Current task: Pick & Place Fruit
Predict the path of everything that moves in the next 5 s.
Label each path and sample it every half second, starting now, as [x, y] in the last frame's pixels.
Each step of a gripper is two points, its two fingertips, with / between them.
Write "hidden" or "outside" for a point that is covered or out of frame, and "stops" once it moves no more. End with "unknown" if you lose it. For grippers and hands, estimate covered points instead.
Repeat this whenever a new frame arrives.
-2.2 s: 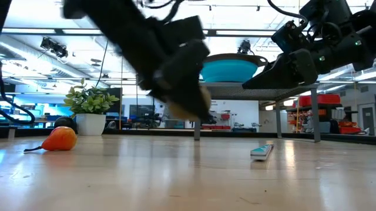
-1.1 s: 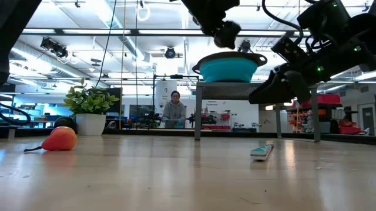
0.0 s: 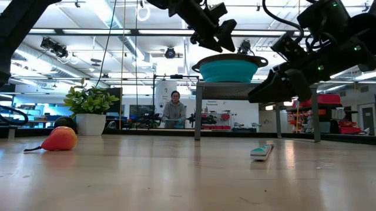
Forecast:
robot's left gripper: [223, 50]/[235, 50] [224, 47]/[237, 46] [203, 41]/[215, 36] [148, 70]/[156, 67] [94, 86]/[104, 90] [97, 67]/[116, 55] [81, 90]/[91, 73] [92, 102]/[103, 68] [76, 99]/[89, 77] [61, 124]/[73, 108] [54, 149]/[65, 143]
robot's right gripper: [249, 100]/[248, 96] [249, 101]/[249, 96] [249, 101]/[249, 97] [248, 99]/[248, 96] [246, 96]/[247, 93] stops

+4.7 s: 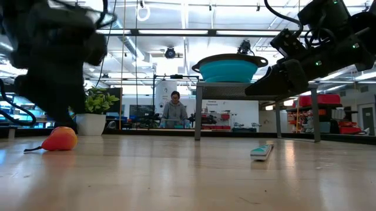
red-orange pear: [59, 139] [59, 139] [60, 139] [73, 133] [148, 76] [196, 34] [210, 31] [216, 37] [216, 39] hidden hidden
robot's left gripper: [68, 125]/[81, 111] [56, 147]/[67, 142] [57, 147]/[63, 145] [67, 145]/[72, 144] [159, 80]/[165, 79] [200, 32]/[206, 32] [217, 27]/[222, 23] [220, 39]/[225, 36] [219, 43]/[225, 41] [216, 46]/[225, 42] [199, 48]/[209, 44]
robot's right gripper: [245, 93]/[245, 91] [245, 94]/[246, 92] [245, 93]/[246, 92] [245, 93]/[246, 92] [245, 93]/[246, 92] [246, 95]/[246, 93] [246, 95]/[246, 93] [249, 99]/[248, 97] stops

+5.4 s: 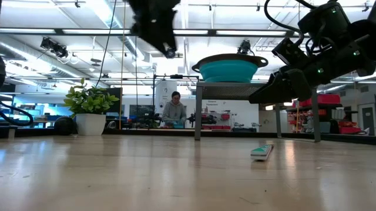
robot's left gripper: [168, 54]/[177, 50] [160, 35]/[173, 26] [132, 62]/[144, 59] [85, 104]/[94, 101] [82, 96]/[95, 94] [68, 103]/[81, 107] [62, 108]/[72, 114] [64, 105]/[74, 111] [60, 105]/[73, 113] [53, 111]/[69, 122] [58, 113]/[76, 122]

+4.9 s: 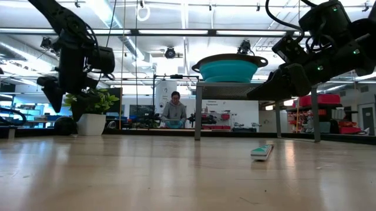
dark avocado: [65, 126] [66, 126] [67, 126] [67, 126] [68, 126] [68, 126] [69, 126] [73, 127] [99, 103] [131, 74] [161, 52]
robot's left gripper: [58, 112]/[76, 121] [55, 120]/[73, 129] [59, 119]/[76, 128] [60, 118]/[77, 127] [59, 123]/[76, 132] [58, 125]/[75, 134] [62, 125]/[75, 133] [66, 131]/[79, 135] [74, 123]/[87, 125] [120, 96]/[132, 91] [166, 32]/[175, 23]

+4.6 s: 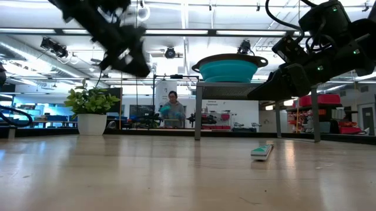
dark avocado: [137, 68] [167, 47] [197, 27] hidden hidden hidden hidden hidden hidden hidden hidden
robot's left gripper: [138, 80]/[149, 73] [169, 35]/[178, 26] [198, 31]/[209, 24] [215, 45]/[226, 41] [215, 52]/[227, 46] [213, 48]/[226, 40] [209, 58]/[224, 52] [188, 58]/[204, 50] [171, 63]/[183, 51] [184, 62]/[189, 49] [181, 72]/[187, 60]
robot's right gripper: [248, 97]/[248, 96] [247, 97]/[247, 95] [248, 97]/[247, 96] [248, 99]/[248, 97] [248, 99]/[248, 97] [250, 102]/[249, 99] [250, 101]/[249, 99] [248, 98]/[248, 97] [243, 89]/[243, 89] [235, 71]/[232, 76] [252, 74]/[249, 83]

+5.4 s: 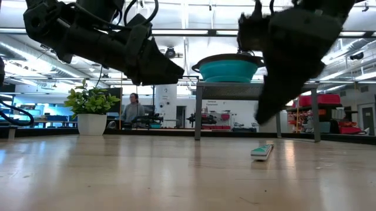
flat teal and white box: [262, 152] [262, 152] [262, 152] [262, 152] [262, 152] [262, 152] [262, 152] [262, 152] [262, 152] [262, 152] [280, 153]
robot's left gripper: [178, 81]/[184, 72] [176, 84]/[182, 76] [170, 92]/[178, 88] [170, 92]/[177, 89] [170, 92]/[177, 89] [169, 93]/[177, 90] stops
robot's right gripper: [256, 118]/[259, 123] [250, 124]/[258, 124] [216, 87]/[229, 80] [215, 84]/[215, 84] [216, 86]/[216, 86] [213, 90]/[213, 89] [209, 88]/[209, 88] [233, 100]/[233, 100] [247, 130]/[247, 130] [245, 147]/[245, 147] [263, 154]/[263, 154]

